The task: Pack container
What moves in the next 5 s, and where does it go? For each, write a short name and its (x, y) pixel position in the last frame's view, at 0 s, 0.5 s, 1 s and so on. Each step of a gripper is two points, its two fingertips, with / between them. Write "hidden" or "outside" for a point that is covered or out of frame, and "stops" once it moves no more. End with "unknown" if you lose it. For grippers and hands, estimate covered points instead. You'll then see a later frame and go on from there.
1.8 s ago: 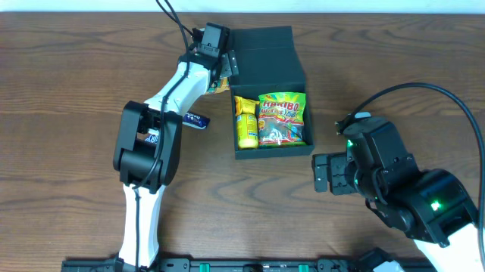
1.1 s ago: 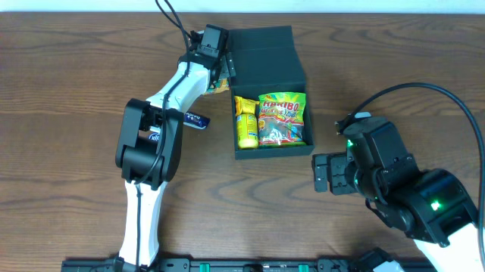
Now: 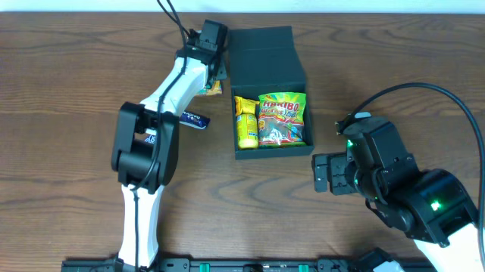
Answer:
green Pretz snack box: (209, 73) (211, 64) (264, 97) (289, 113) (291, 118) stops
left gripper: (195, 73)/(224, 73) (196, 64)/(226, 66) (248, 95)/(279, 98) (274, 111)/(304, 113) (276, 117)/(307, 115) (271, 118)/(312, 115) (268, 111)/(296, 110) (265, 105)/(279, 105) (271, 108)/(283, 107) (270, 110)/(281, 110) (223, 100)/(237, 94)

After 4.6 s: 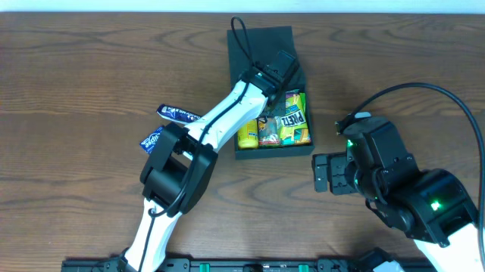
Dairy Milk chocolate bar: (183, 116) (183, 116) (183, 116) (183, 116) (184, 116) (185, 116) (193, 101) (233, 102) (264, 113) (263, 119) (262, 120)
left gripper: (269, 110)/(280, 110) (212, 98)/(226, 90) (178, 105)/(196, 82) (180, 128)/(199, 94) (183, 130)/(198, 102) (183, 126)/(195, 108) (191, 108)/(203, 97) (231, 106)/(245, 101) (255, 116)/(282, 116) (250, 114)/(275, 114) (172, 107)/(192, 96)

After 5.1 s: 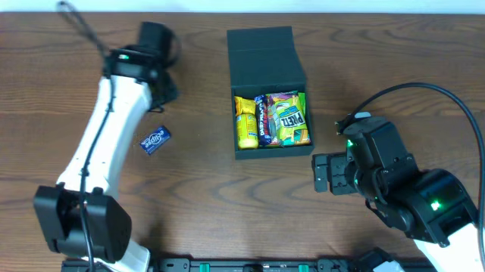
blue Eclipse gum pack: (155, 140) (155, 140) (155, 140) (155, 140) (157, 138) (166, 110) (199, 85) (259, 117) (264, 127) stops
left gripper: (152, 106)/(171, 92) (139, 147)/(150, 118) (154, 155)/(158, 127) (153, 154)/(158, 128) (154, 147)/(158, 130) (163, 119)/(169, 101) (192, 88)/(208, 79) (250, 116)/(269, 114) (248, 119)/(283, 118) (206, 101)/(242, 98) (192, 89)/(221, 86)
right gripper: (319, 174)/(364, 172) (319, 174)/(364, 172) (319, 174)/(364, 172) (319, 174)/(364, 172) (319, 174)/(364, 172) (319, 174)/(364, 172) (319, 174)/(364, 172) (319, 174)/(364, 172) (319, 174)/(364, 172) (319, 174)/(364, 172) (314, 159)/(349, 158)

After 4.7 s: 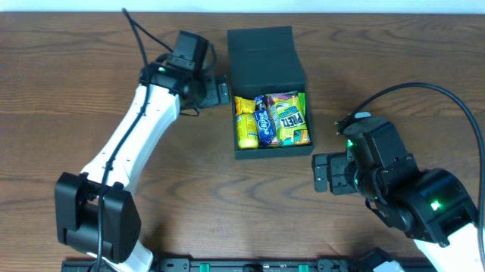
dark green box with hinged lid: (270, 93) (270, 93) (270, 93) (270, 93) (270, 93) (270, 93) (268, 90) (265, 88) (266, 117) (266, 122) (265, 123)
left gripper: (189, 94)/(225, 91) (193, 86)/(217, 83) (197, 78)/(210, 75) (203, 65)/(209, 61) (221, 68)/(224, 65) (227, 72)/(230, 69) (226, 66)/(228, 63) (221, 53)/(223, 51) (220, 56)/(223, 54) (216, 67)/(219, 65) (207, 59)/(210, 56)
right gripper: (319, 174)/(364, 172) (311, 150)/(339, 148) (303, 125)/(315, 124) (315, 86)/(319, 82) (308, 78)/(310, 75) (304, 73)/(306, 70) (302, 66)/(303, 62) (300, 58)/(300, 54) (293, 74)/(294, 71) (304, 88)/(306, 85) (315, 122)/(318, 119)

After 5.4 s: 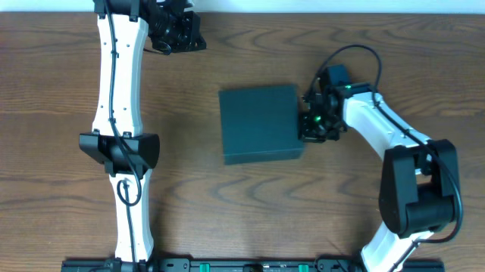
left gripper: (203, 49)/(206, 46) (201, 49)/(204, 46) (134, 41)/(139, 29) (135, 192)/(142, 167) (156, 239)/(164, 217) (145, 228)/(165, 211) (125, 204)/(161, 191) (108, 180)/(144, 168) (107, 173)/(142, 163) stops
right gripper: (302, 139)/(304, 136) (294, 141)/(296, 138) (324, 112)/(326, 103) (353, 177)/(352, 164) (333, 211)/(345, 205) (324, 217)/(349, 214) (317, 216)/(355, 215) stops

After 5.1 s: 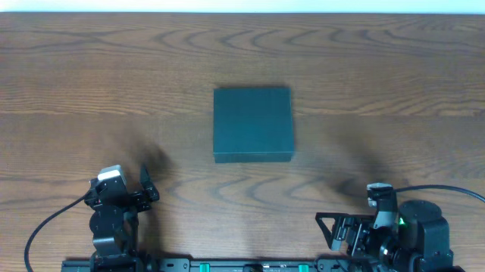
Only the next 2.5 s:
right gripper: (316, 215)/(356, 215) (314, 203)/(354, 189) (309, 204)/(346, 187) (302, 208)/(336, 190) stops

